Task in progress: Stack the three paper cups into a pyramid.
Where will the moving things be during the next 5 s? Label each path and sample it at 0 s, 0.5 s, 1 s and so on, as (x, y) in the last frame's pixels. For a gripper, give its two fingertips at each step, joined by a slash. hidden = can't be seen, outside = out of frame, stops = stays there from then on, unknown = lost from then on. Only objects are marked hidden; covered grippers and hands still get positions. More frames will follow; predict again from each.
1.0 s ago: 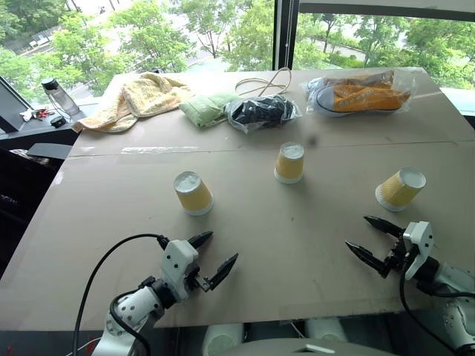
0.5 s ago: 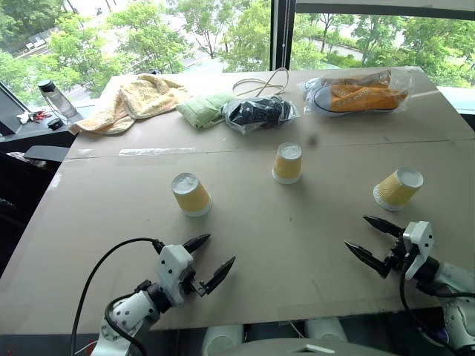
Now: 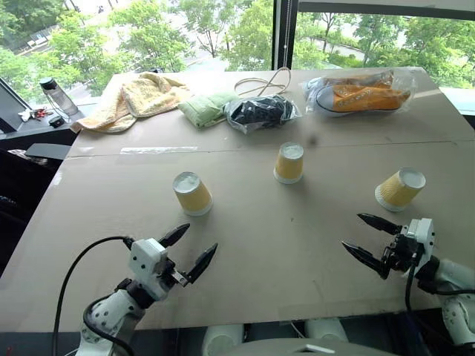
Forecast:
yellow paper cup: (193, 194) (193, 194) (193, 193) (198, 192) (217, 195) (253, 208) (266, 213) stops
yellow paper cup: (289, 162) (289, 162) (289, 162) (289, 162) (289, 162) (289, 162) (289, 162) (289, 162) (289, 162) (287, 162) (290, 174)
left gripper: (190, 223)/(217, 243) (169, 174)/(202, 189) (179, 179)/(210, 190) (183, 173)/(212, 183) (207, 178)/(230, 188) (252, 187)/(268, 211) (266, 191)/(281, 226) (223, 161)/(242, 195) (189, 159)/(208, 191) (187, 164)/(203, 196) (192, 171)/(205, 206)
right gripper: (357, 214)/(341, 241) (338, 188)/(325, 225) (338, 186)/(326, 225) (338, 185)/(325, 223) (340, 184)/(326, 221) (341, 189)/(328, 226) (347, 192)/(334, 231) (333, 156)/(312, 183) (309, 142)/(288, 160) (297, 144)/(279, 157) (298, 155)/(281, 171)

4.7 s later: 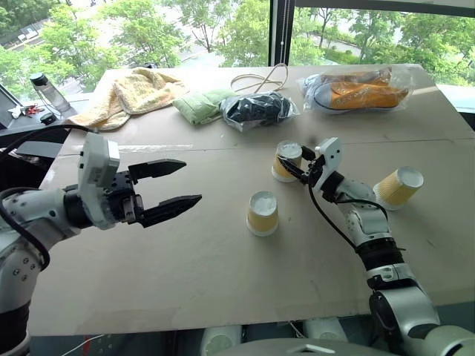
yellow paper cup: (286, 162) (292, 182) (297, 202) (300, 214) stops
yellow paper cup: (399, 189) (399, 189) (399, 189) (399, 189) (399, 189) (399, 189) (399, 189) (373, 177) (321, 172) (295, 189) (293, 189)
left gripper: (186, 163)/(202, 196) (196, 176)/(206, 213) (206, 189)/(211, 231) (218, 191)/(218, 235) (237, 171)/(237, 212) (252, 156)/(257, 194) (251, 157)/(256, 194) (243, 170)/(248, 208) (232, 192)/(236, 232) (232, 196)/(235, 240) (232, 196)/(236, 239)
right gripper: (295, 145)/(278, 156) (300, 162)/(283, 181) (304, 179)/(288, 206) (341, 182)/(319, 210) (408, 171)/(375, 189) (426, 171)/(390, 179) (415, 172)/(387, 178) (391, 158)/(365, 169) (336, 146)/(310, 172) (303, 161)/(282, 193) (299, 161)/(279, 199)

